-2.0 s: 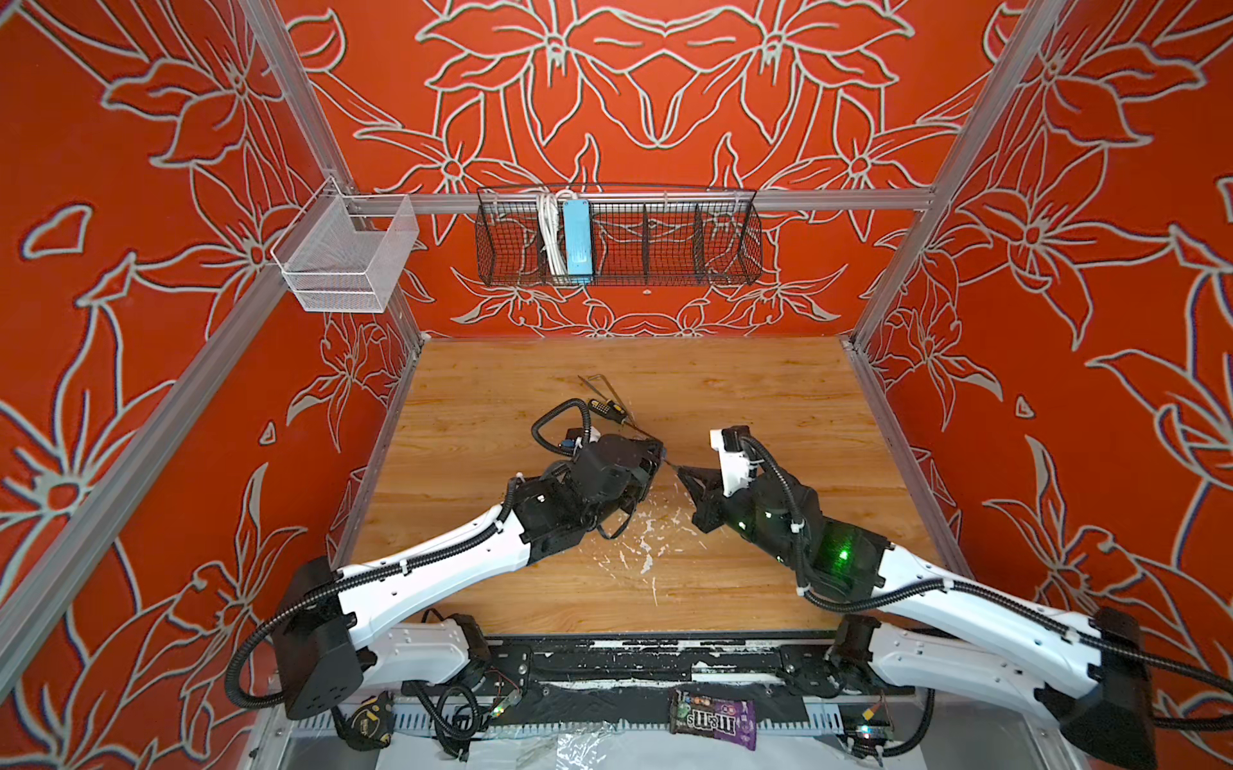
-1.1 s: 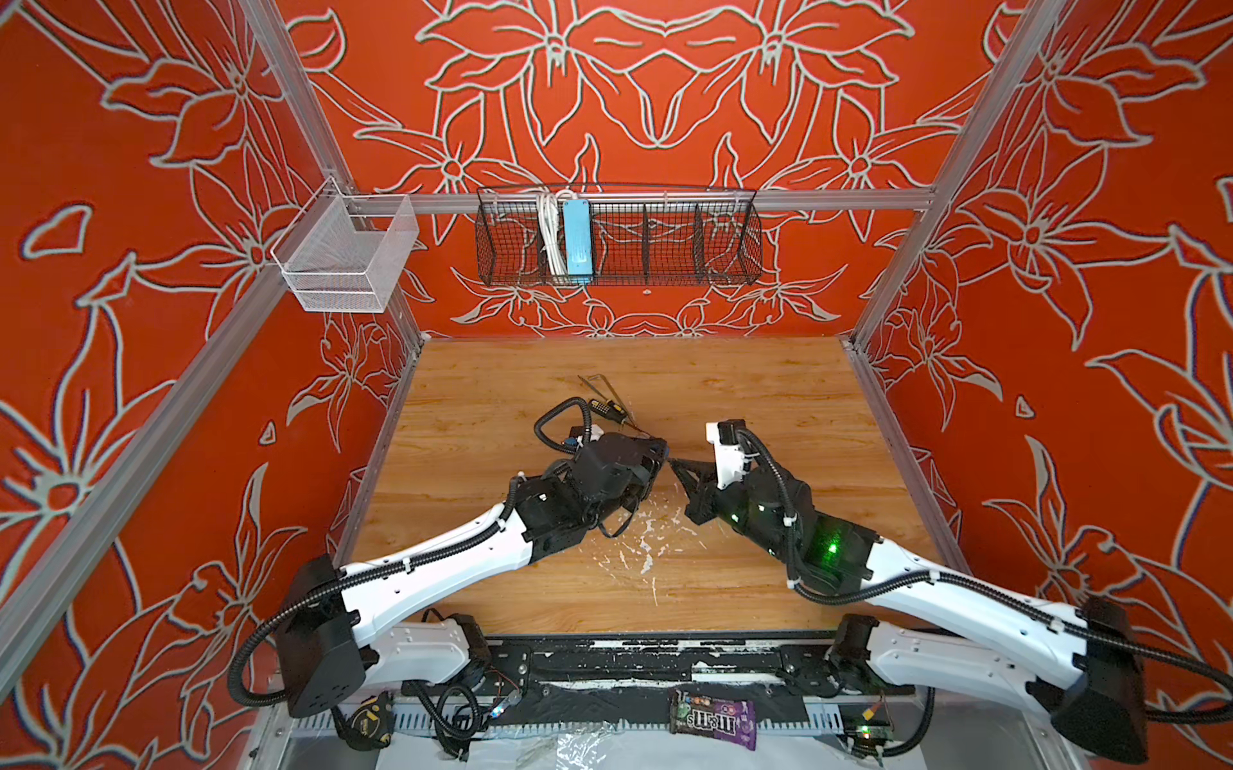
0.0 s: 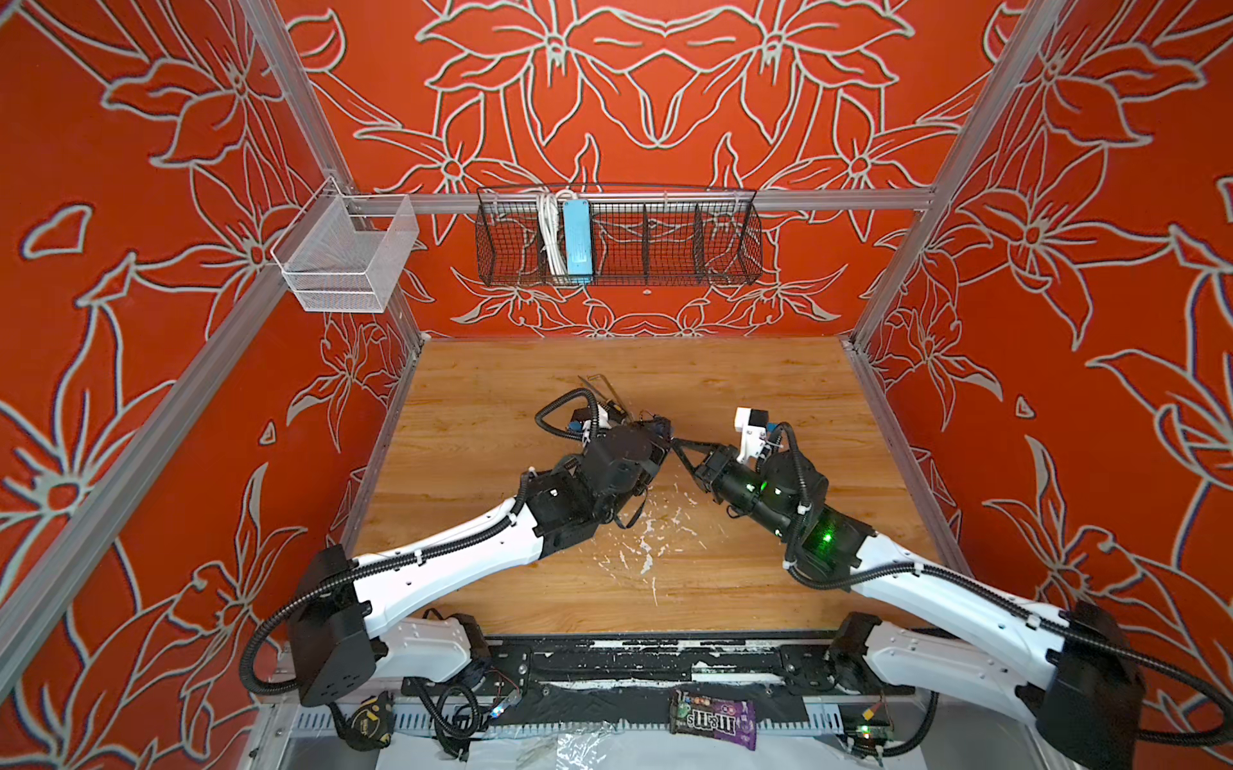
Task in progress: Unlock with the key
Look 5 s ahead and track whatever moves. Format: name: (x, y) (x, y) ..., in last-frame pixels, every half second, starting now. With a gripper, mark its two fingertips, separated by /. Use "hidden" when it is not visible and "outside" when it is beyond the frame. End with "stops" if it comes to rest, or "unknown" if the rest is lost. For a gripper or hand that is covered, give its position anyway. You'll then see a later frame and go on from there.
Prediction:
blue padlock: (657, 429) (651, 433) (624, 457) (627, 468) (632, 472) (630, 470) (624, 467) (618, 463) (605, 452) hidden hidden
small silver key: (670, 439) (667, 443) hidden hidden hidden hidden hidden hidden hidden (553, 477) (555, 484)
robot's left gripper: (662, 439)/(670, 425) (655, 442)/(664, 428) (614, 457)/(631, 456) (625, 475)/(641, 484) (626, 474)/(642, 483) (620, 474)/(636, 483) (609, 466)/(625, 473) (611, 462)/(627, 471) (599, 459)/(615, 465) (565, 442)/(581, 441) (553, 473)/(568, 470)
robot's right gripper: (672, 444)/(672, 444) (668, 448)/(668, 448) (682, 438)/(700, 440) (642, 451)/(667, 447) (633, 447)/(661, 440) (643, 448)/(669, 439) (656, 453)/(682, 445) (633, 447)/(655, 441) (632, 453)/(653, 447) (637, 469)/(663, 465) (631, 483)/(662, 474)

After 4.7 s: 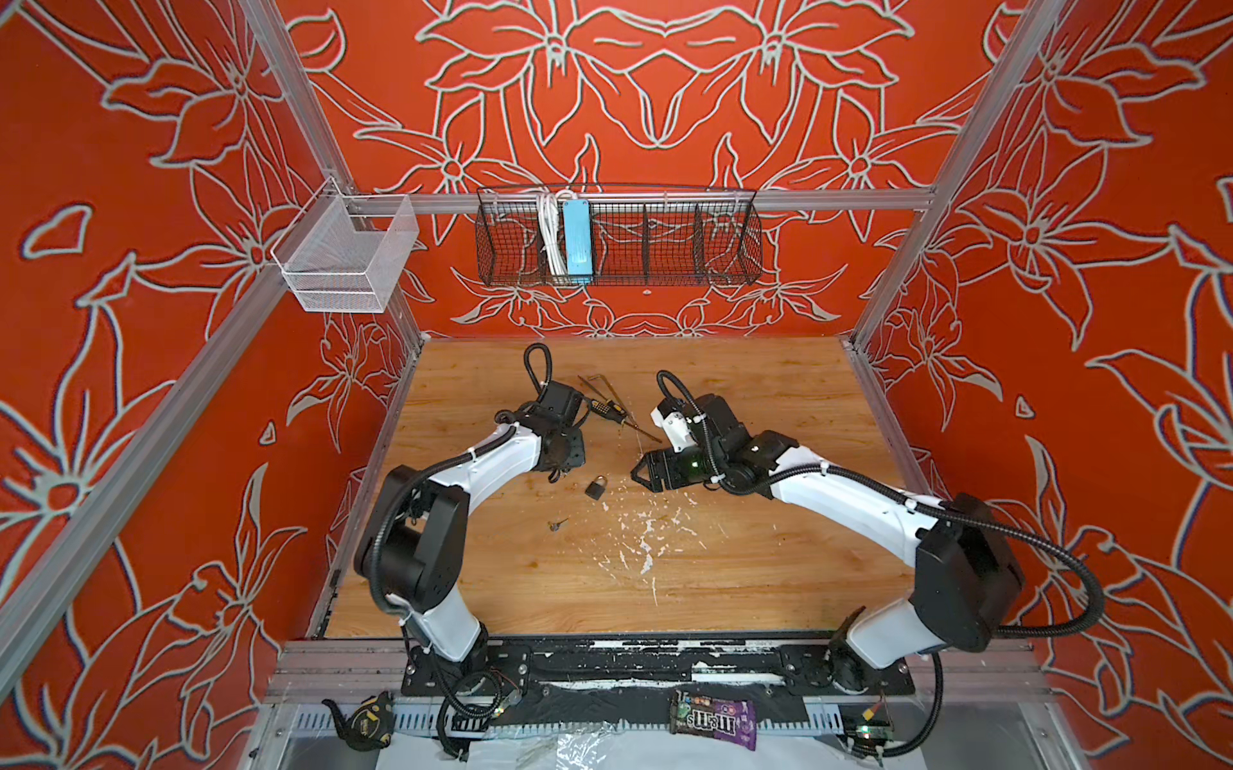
robot's left gripper: (557, 457)/(573, 454) (549, 477)/(575, 471) (510, 479)/(545, 458) (476, 497)/(510, 463) (472, 503)/(505, 466) (474, 510)/(506, 471) (479, 509)/(510, 470) (513, 490)/(538, 456) (585, 488)/(611, 465) (623, 475)/(649, 475) (663, 472)/(676, 484)
robot's right gripper: (632, 475)/(661, 469) (628, 484)/(662, 474) (593, 506)/(629, 493) (547, 524)/(570, 513) (546, 526)/(558, 518) (547, 527)/(554, 522) (553, 520)/(554, 520) (592, 475)/(592, 475) (637, 465)/(637, 464) (667, 461)/(668, 461) (676, 465)/(676, 465)

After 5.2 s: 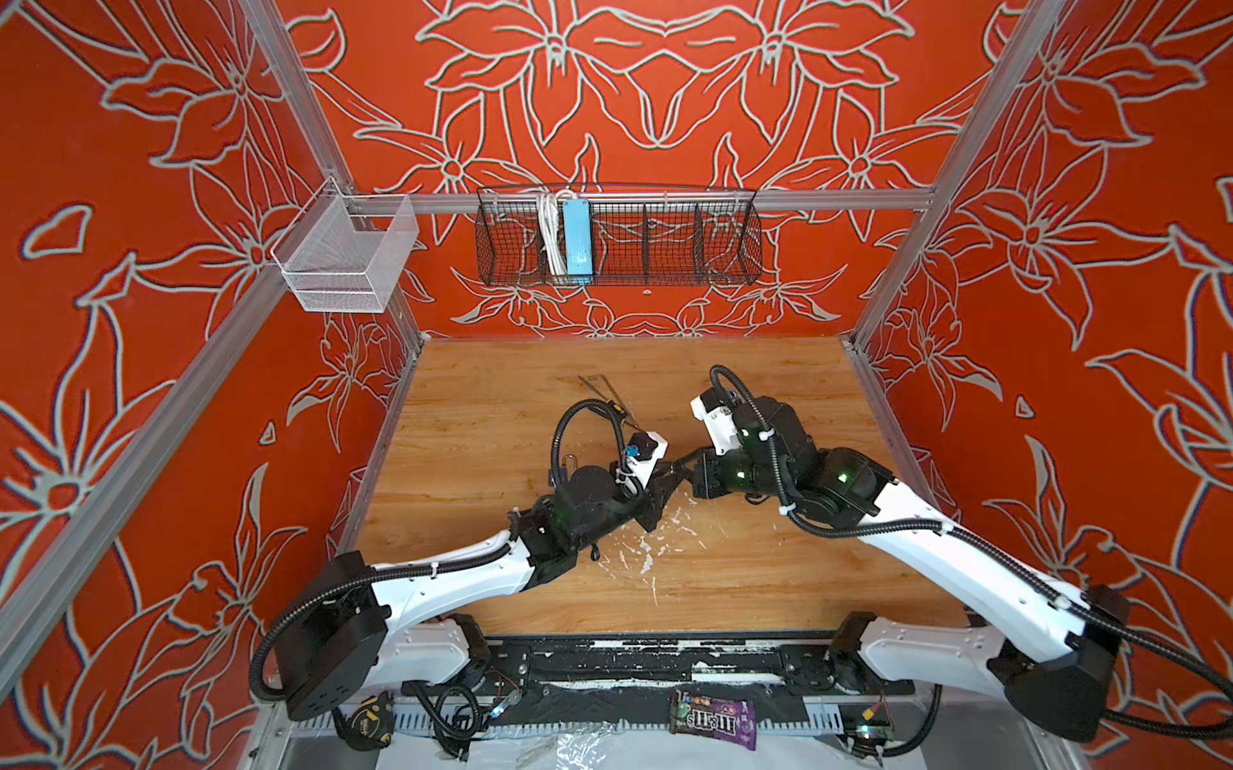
small silver key: hidden (680, 464) (682, 464) (682, 462) (683, 457) (679, 458) (676, 458) (676, 458) (676, 446) (676, 430) (676, 422)
robot's left gripper: (674, 466)/(684, 476) (680, 468)/(683, 471) (684, 472)/(686, 474) (685, 471)/(685, 471) (689, 469)/(690, 469) (684, 471)/(684, 471) (684, 468)/(685, 468) (685, 467)/(685, 467) (649, 455)/(673, 469) (661, 445)/(674, 438) (669, 426)/(674, 421)
robot's right gripper: (675, 466)/(675, 466) (681, 462)/(681, 462) (682, 460)/(683, 460) (684, 458)/(684, 458) (684, 448)/(701, 446) (674, 450)/(682, 444) (673, 457)/(677, 453) (675, 455)/(676, 454) (682, 444)/(682, 444) (678, 422)/(678, 422) (679, 415)/(680, 415)

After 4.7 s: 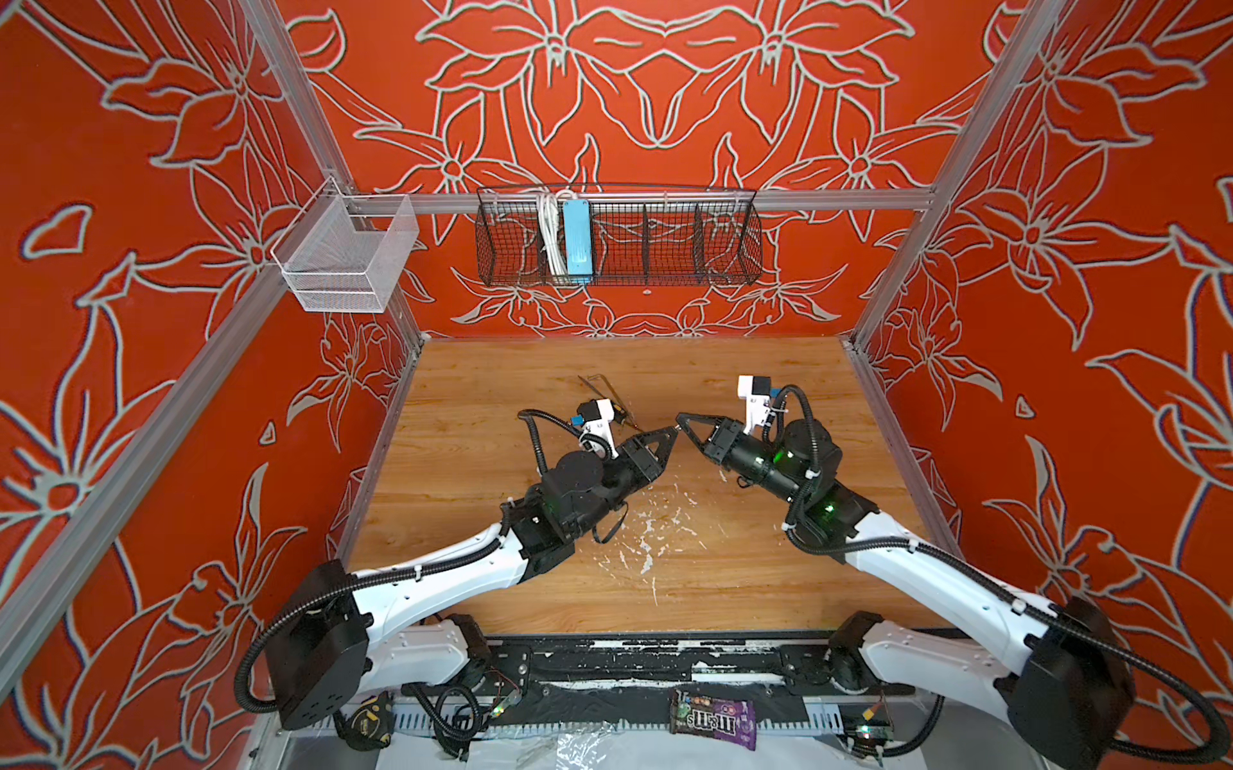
small silver key: (676, 424) (676, 421) (676, 418) (672, 431) (670, 447) (676, 454) (680, 454) (678, 454) (676, 454) (686, 483) (682, 487)
robot's left gripper: (667, 437)/(675, 431) (670, 425)/(676, 421) (675, 422)/(675, 422) (657, 426)/(658, 426) (660, 447)/(661, 447) (674, 451)/(675, 452) (675, 450)/(676, 450) (673, 448)/(674, 448) (637, 444)/(658, 450) (588, 467)/(614, 462) (587, 475)/(613, 471)
robot's right gripper: (679, 416)/(679, 416) (678, 415)/(679, 415) (678, 413)/(678, 413) (696, 420)/(704, 427) (688, 457)/(692, 454) (680, 462)/(681, 459) (680, 460)/(680, 458) (679, 459)/(679, 459) (684, 460)/(684, 460) (690, 489)/(690, 489) (684, 496)/(685, 496)

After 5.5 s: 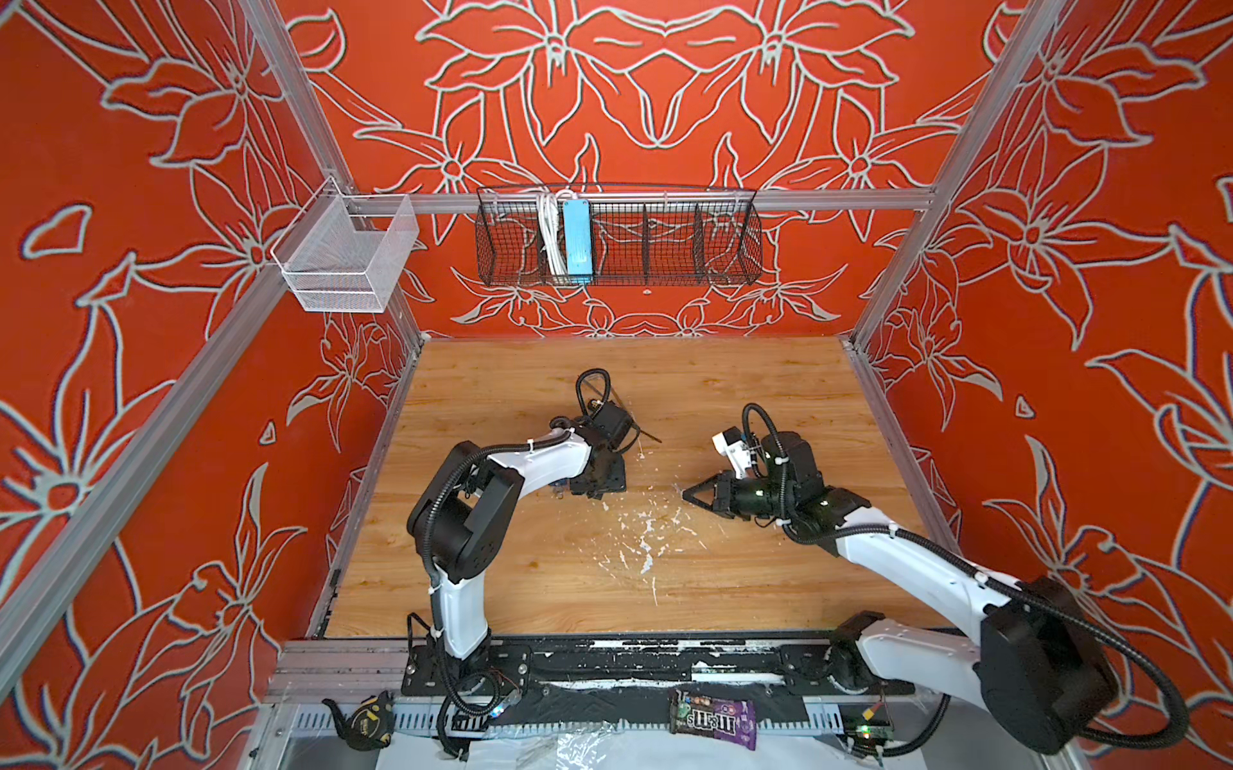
small silver key: (680, 489) (680, 489) (680, 489) (678, 495) (669, 495) (660, 493) (656, 489) (654, 486) (652, 481) stops
robot's left gripper: (590, 487)/(618, 485) (588, 495)/(611, 492) (592, 493)/(609, 491) (593, 495)/(606, 493) (622, 481)/(633, 472) (637, 482)/(647, 470) (642, 480)/(651, 469) stops
robot's right gripper: (684, 496)/(684, 496) (684, 497)/(684, 497) (683, 495)/(683, 495) (682, 500)/(682, 500) (675, 506)/(676, 506) (664, 500)/(664, 500) (659, 495)/(659, 495) (659, 490)/(659, 490) (654, 484)/(655, 485) stops

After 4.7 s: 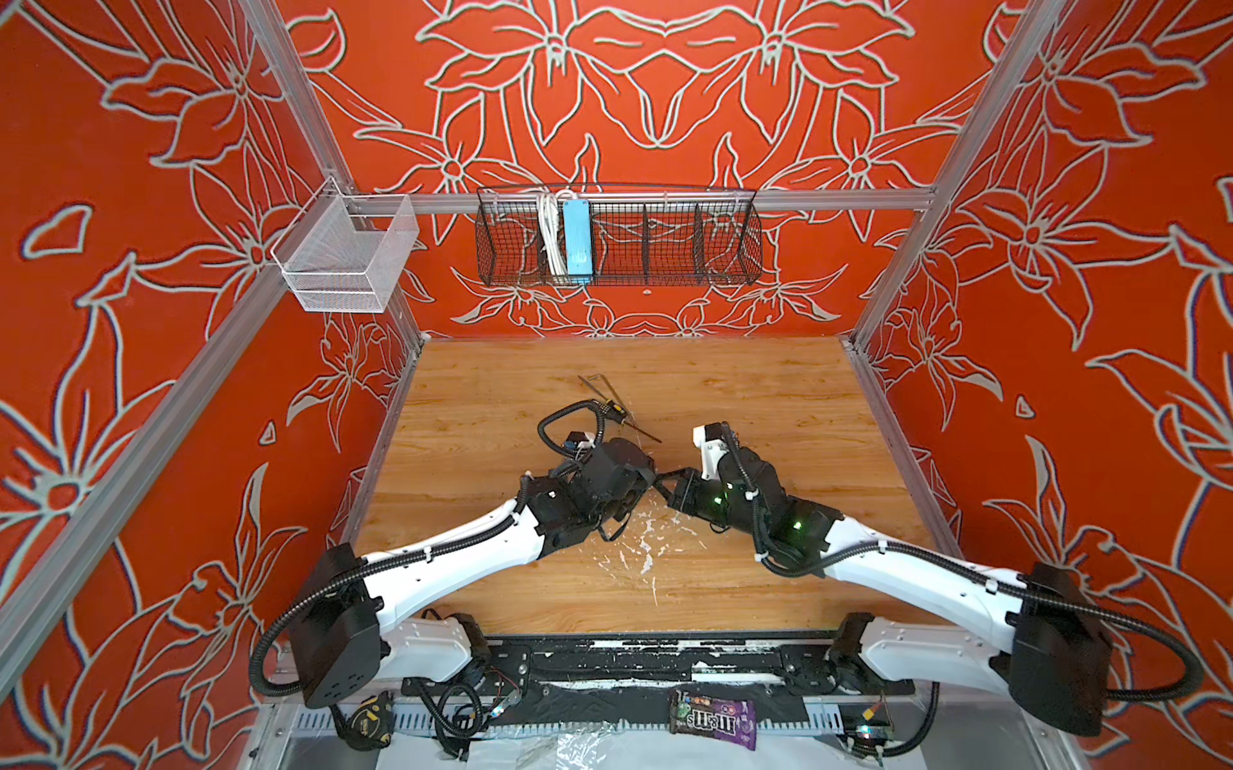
black padlock: hidden hidden hidden (624, 466) (646, 480) (656, 479) (657, 479) (656, 481) (655, 483) (655, 483) hidden
robot's left gripper: (646, 476)/(654, 464) (648, 475)/(656, 464) (645, 480)/(653, 468) (617, 473)/(630, 468) (642, 480)/(656, 486) (653, 478)/(665, 486) (652, 481)/(665, 489) (650, 483)/(663, 490) (646, 482)/(659, 490) (648, 483)/(661, 489) (659, 492)/(673, 493)
robot's right gripper: (653, 479)/(653, 479) (653, 479)/(653, 479) (655, 483)/(656, 483) (674, 460)/(688, 465) (663, 469)/(682, 470) (656, 460)/(677, 459) (662, 460)/(685, 456) (662, 459)/(686, 454) (669, 462)/(693, 457) (685, 470)/(709, 465) (732, 475)/(761, 478)

